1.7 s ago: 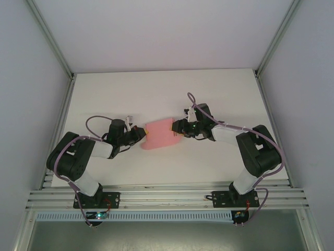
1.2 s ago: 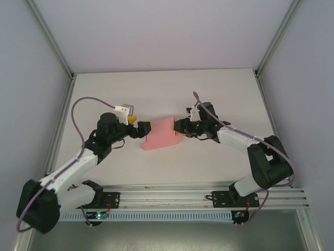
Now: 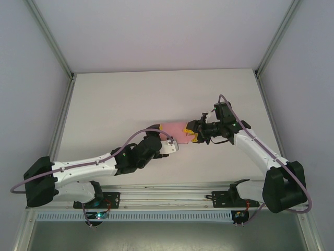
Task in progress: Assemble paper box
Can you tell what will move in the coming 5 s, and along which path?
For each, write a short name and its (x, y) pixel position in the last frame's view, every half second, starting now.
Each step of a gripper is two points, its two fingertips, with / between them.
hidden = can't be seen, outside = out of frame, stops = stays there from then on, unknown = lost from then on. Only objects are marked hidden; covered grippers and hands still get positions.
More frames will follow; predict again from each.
pink paper box: (174, 133) (173, 135) (172, 136) (169, 139) (165, 142) (168, 142) (168, 142) (169, 142) (169, 142) (167, 142) (166, 144)
robot's left gripper: (162, 129)/(168, 145) (164, 134)/(166, 142) (165, 136)/(167, 144) (161, 142)/(163, 150) (159, 143)/(162, 149) (163, 141)/(166, 148) (163, 140)/(166, 148) (164, 140)/(166, 148) (164, 140)/(166, 148) (163, 139)/(165, 147) (160, 135)/(168, 151)
robot's right gripper: (183, 130)/(186, 135) (182, 129)/(185, 135) (185, 121)/(192, 135) (195, 117)/(206, 117) (182, 132)/(194, 126) (179, 135)/(188, 128) (182, 134)/(185, 131) (183, 133)/(184, 133) (182, 131)/(182, 131) (181, 132)/(181, 132) (181, 134)/(181, 134)

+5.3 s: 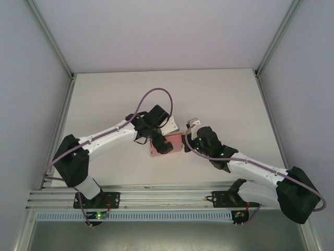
robot's left gripper: (162, 132)/(171, 148) (148, 133)/(160, 142) (148, 139)/(154, 143) (151, 142)/(151, 142) (151, 141)/(151, 141) (151, 141)/(151, 141) (151, 143)/(151, 143) (153, 142)/(153, 142) (154, 142)/(154, 142) stops
robot's right gripper: (181, 134)/(181, 134) (182, 135)/(182, 135) (181, 136)/(181, 136) (181, 137)/(181, 137) (181, 138)/(181, 138) (181, 139)/(181, 139) (181, 140)/(181, 140) (182, 140)/(182, 140) (174, 146)/(189, 140) (180, 131)/(197, 130) (180, 138)/(197, 140)

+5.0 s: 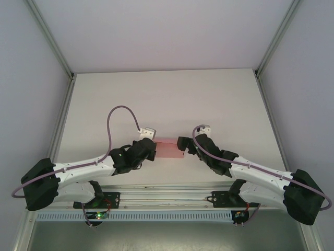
pink paper box: (169, 147) (169, 151) (169, 151) (169, 151) (169, 151) (169, 152) (170, 151) (172, 150) (173, 150) stops
robot's left gripper: (152, 143)/(155, 144) (141, 147)/(158, 154) (143, 145)/(161, 148) (142, 151)/(155, 146) (148, 151)/(157, 148) (154, 149)/(159, 148) (155, 148)/(158, 148) (158, 145)/(161, 146) (160, 145)/(163, 146) (149, 144)/(164, 148) (138, 133)/(157, 135)
robot's right gripper: (180, 138)/(197, 140) (181, 138)/(197, 142) (181, 139)/(196, 143) (181, 141)/(194, 144) (180, 140)/(194, 144) (182, 141)/(193, 144) (182, 141)/(190, 142) (184, 141)/(187, 141) (187, 143)/(189, 142) (187, 143)/(191, 143) (185, 141)/(198, 140)

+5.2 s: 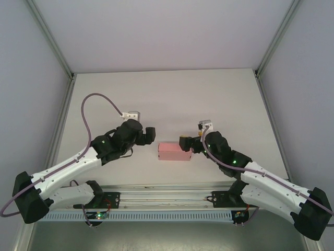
pink paper box: (175, 151) (175, 151) hidden hidden hidden (169, 126) stops
robot's left gripper: (133, 130)/(152, 130) (120, 135)/(139, 132) (116, 142)/(135, 138) (114, 144)/(133, 140) (110, 146)/(129, 141) (109, 148)/(128, 143) (110, 148)/(129, 143) (102, 133)/(122, 127) (88, 126)/(107, 119) (99, 121)/(116, 119) (100, 119)/(117, 118)
robot's right gripper: (181, 136)/(197, 133) (165, 150)/(171, 131) (171, 155)/(172, 140) (173, 146)/(174, 138) (170, 129)/(170, 122) (166, 133)/(167, 120) (163, 143)/(164, 125) (193, 112)/(213, 103) (220, 121)/(238, 122) (217, 111)/(235, 111) (217, 112)/(234, 111)

